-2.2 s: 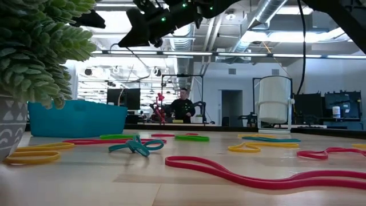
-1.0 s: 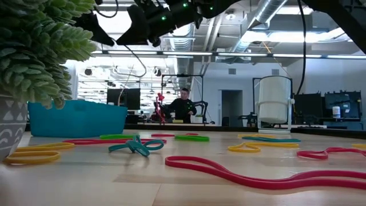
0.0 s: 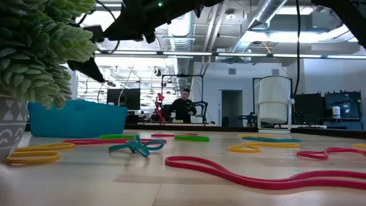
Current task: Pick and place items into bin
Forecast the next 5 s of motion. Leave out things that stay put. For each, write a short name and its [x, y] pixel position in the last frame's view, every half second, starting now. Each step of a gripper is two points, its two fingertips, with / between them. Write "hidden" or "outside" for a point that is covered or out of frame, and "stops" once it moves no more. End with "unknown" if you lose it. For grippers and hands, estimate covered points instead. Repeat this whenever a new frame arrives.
robot's left gripper: [103, 85]/[103, 85] [99, 114]/[99, 114] [98, 121]/[99, 121] [97, 106]/[98, 107] [110, 61]/[111, 60] [99, 36]/[97, 31] [103, 70]/[103, 65] stops
robot's right gripper: [104, 34]/[108, 37] [108, 38]/[111, 40] [110, 42]/[113, 44] [123, 45]/[125, 46] [206, 15]/[205, 20] [235, 51]/[234, 57] [259, 93]/[259, 98] [273, 126]/[272, 130] [271, 138]/[271, 138] [267, 134]/[266, 135] [263, 132]/[262, 133]

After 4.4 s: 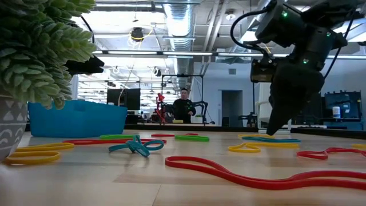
teal rubber band: [271, 139] [271, 139] [271, 139] [258, 133] [200, 107] [142, 81] [101, 85] [103, 108] hidden hidden hidden
teal plastic bin: [77, 119] [77, 119] [77, 119] [77, 119] [77, 119] [77, 119] [77, 119] [77, 119] [85, 118] stops
robot's left gripper: [102, 72]/[103, 67] [102, 72]/[103, 67] [102, 73]/[103, 68] [102, 73]/[103, 68] [102, 73]/[103, 68] [98, 74]/[101, 71] [91, 74]/[96, 73] [85, 74]/[90, 73] [85, 74]/[90, 73] [87, 75]/[92, 74] [106, 38]/[103, 29]
robot's right gripper: [268, 134]/[267, 135] [263, 132]/[262, 133] [262, 148]/[262, 147] [261, 149]/[261, 148] [208, 76]/[208, 76] [132, 41]/[133, 41] [95, 72]/[95, 72] [104, 99]/[104, 99] [105, 109]/[109, 109] [110, 72]/[116, 74] [179, 4]/[180, 8]

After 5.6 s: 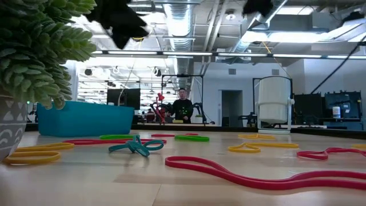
twisted teal rubber band: [137, 146] [137, 146] [137, 146] [133, 147] [129, 149] [130, 149] [149, 144] [160, 132] [141, 98] [122, 85] [103, 104]
potted succulent plant: [33, 70] [33, 70] [33, 70] [31, 68] [27, 66] [25, 65] [26, 67] stops
robot's left gripper: [148, 36]/[146, 29] [153, 73]/[141, 63] [163, 122]/[151, 117] [158, 149]/[147, 147] [151, 151]/[141, 148] [144, 155]/[134, 152] [136, 157]/[136, 157] [175, 116]/[175, 116] [155, 87]/[155, 87] [131, 57]/[131, 57] [103, 85]/[103, 85]
robot's right gripper: [243, 10]/[241, 16] [244, 65]/[243, 70] [240, 59]/[238, 65] [239, 58]/[237, 64] [239, 58]/[237, 64] [239, 58]/[237, 64] [239, 58]/[237, 64] [239, 58]/[237, 64] [239, 58]/[237, 64] [244, 66]/[242, 71] [244, 66]/[242, 72]

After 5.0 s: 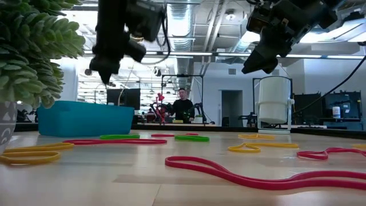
robot's left gripper: [103, 85]/[103, 85] [102, 114]/[102, 114] [110, 115]/[108, 117] [117, 66]/[116, 67] [114, 40]/[114, 40] [119, 75]/[119, 75] [125, 73]/[125, 72] stops
robot's right gripper: [244, 66]/[242, 72] [244, 67]/[242, 72] [245, 67]/[242, 72] [257, 80]/[255, 83] [285, 96]/[284, 98] [350, 111]/[349, 116] outside outside outside outside outside

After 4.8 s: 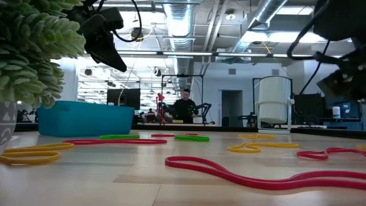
yellow rubber band: [363, 146] [358, 136] [352, 125] [252, 108] [152, 91] [88, 86] [82, 94] hidden hidden hidden hidden
robot's left gripper: [125, 72]/[125, 71] [125, 72]/[125, 71] [126, 72]/[126, 70] [122, 65]/[125, 65] [94, 53]/[98, 54] [72, 68]/[76, 69] [72, 69]/[76, 70] [72, 72]/[76, 74] [76, 78]/[79, 78] [112, 56]/[114, 55] [110, 60]/[112, 59]
robot's right gripper: outside outside outside [184, 39]/[184, 39] [107, 52]/[107, 52] [91, 89]/[91, 89] [91, 102]/[95, 103] [111, 76]/[114, 77] [199, 56]/[199, 59] [239, 27]/[239, 30] [251, 88]/[251, 91]

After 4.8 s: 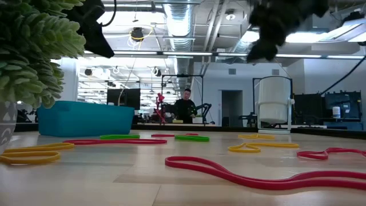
yellow rubber band: [256, 136] [256, 136] [256, 136] [256, 136] [188, 93] [116, 82] [97, 75] hidden hidden hidden hidden
robot's left gripper: [110, 58]/[113, 57] [109, 60]/[111, 59] [108, 61]/[110, 60] [105, 64]/[107, 63] [105, 62]/[107, 62] [93, 51]/[97, 51] [85, 50]/[90, 51] [86, 51]/[90, 52] [86, 52]/[90, 53] [94, 55]/[98, 55] [137, 23]/[139, 18]
robot's right gripper: [245, 57]/[245, 61] [258, 127]/[258, 127] [246, 138]/[247, 137] [245, 135]/[245, 135] [182, 69]/[182, 69] [103, 44]/[103, 44] [90, 44]/[90, 44] [85, 91]/[85, 91] [89, 103]/[92, 104] [100, 62]/[105, 66] outside

